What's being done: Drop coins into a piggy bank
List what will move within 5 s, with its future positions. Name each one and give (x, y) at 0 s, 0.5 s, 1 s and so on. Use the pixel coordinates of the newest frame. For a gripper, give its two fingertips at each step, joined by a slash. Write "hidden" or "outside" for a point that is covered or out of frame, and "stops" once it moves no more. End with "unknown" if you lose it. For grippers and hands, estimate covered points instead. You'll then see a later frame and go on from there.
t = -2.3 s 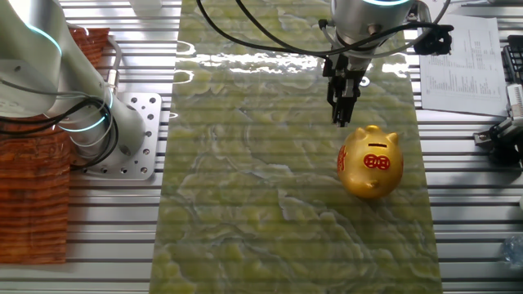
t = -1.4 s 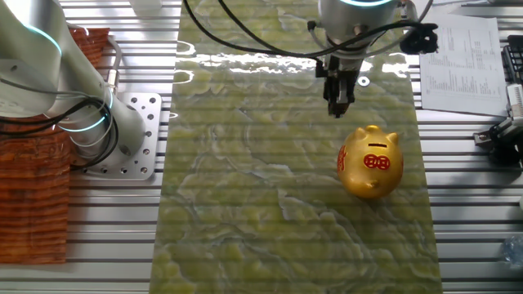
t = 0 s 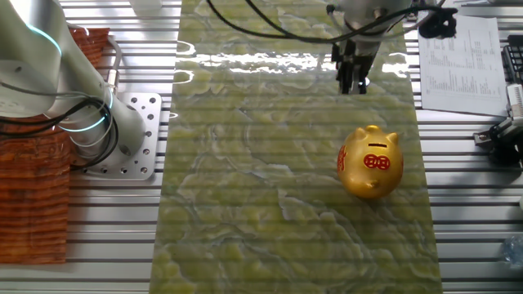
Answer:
gripper: (345, 88)/(345, 88) (355, 81)/(355, 81) (360, 75)/(360, 75) (368, 72)/(368, 72) (371, 74)/(371, 74) stops

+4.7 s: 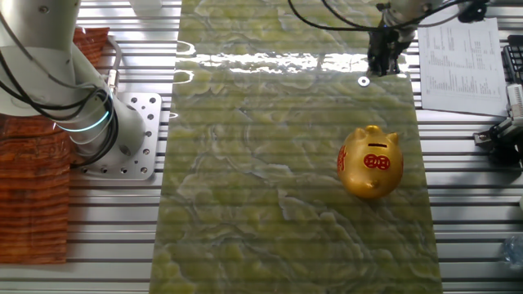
gripper: (370, 76)/(370, 76) (371, 76)/(371, 76) (367, 74)/(369, 80) (367, 70)/(371, 85) (368, 70)/(372, 85) (369, 71)/(372, 84) (369, 73)/(372, 86) (366, 72)/(369, 85) (366, 74)/(368, 87) stops

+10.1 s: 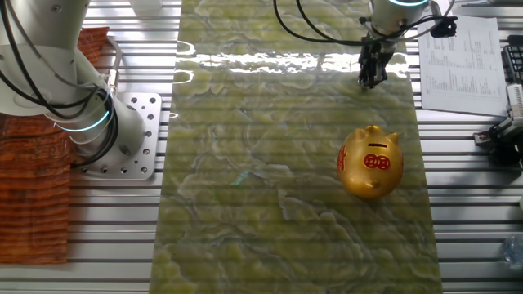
silver coin with hole: (364, 81) (365, 79) (367, 77) (370, 82) (376, 91) (379, 105) (376, 120) (376, 132) (379, 142) (382, 147) (381, 148)
gripper: (363, 77)/(365, 88) (365, 72)/(366, 79) (366, 72)/(367, 80) (368, 76)/(370, 83) (374, 87)/(377, 96) (377, 102)/(381, 110) (374, 116)/(379, 125) (370, 132)/(377, 140) (376, 139)/(385, 147) (377, 144)/(387, 150) (377, 145)/(387, 150)

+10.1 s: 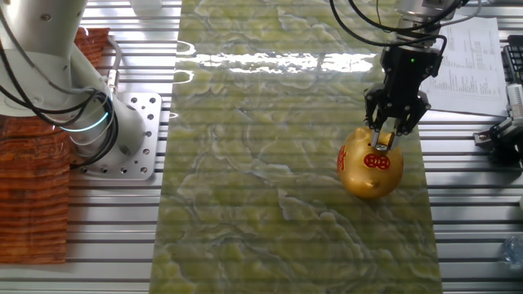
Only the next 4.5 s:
gripper: (378, 144)/(389, 146) (378, 144)/(389, 146) (379, 143)/(390, 145) (378, 144)/(390, 146) (379, 143)/(391, 145) (380, 142)/(391, 144) (379, 140)/(396, 143) (378, 136)/(397, 140) (374, 122)/(392, 126) (379, 117)/(380, 117)

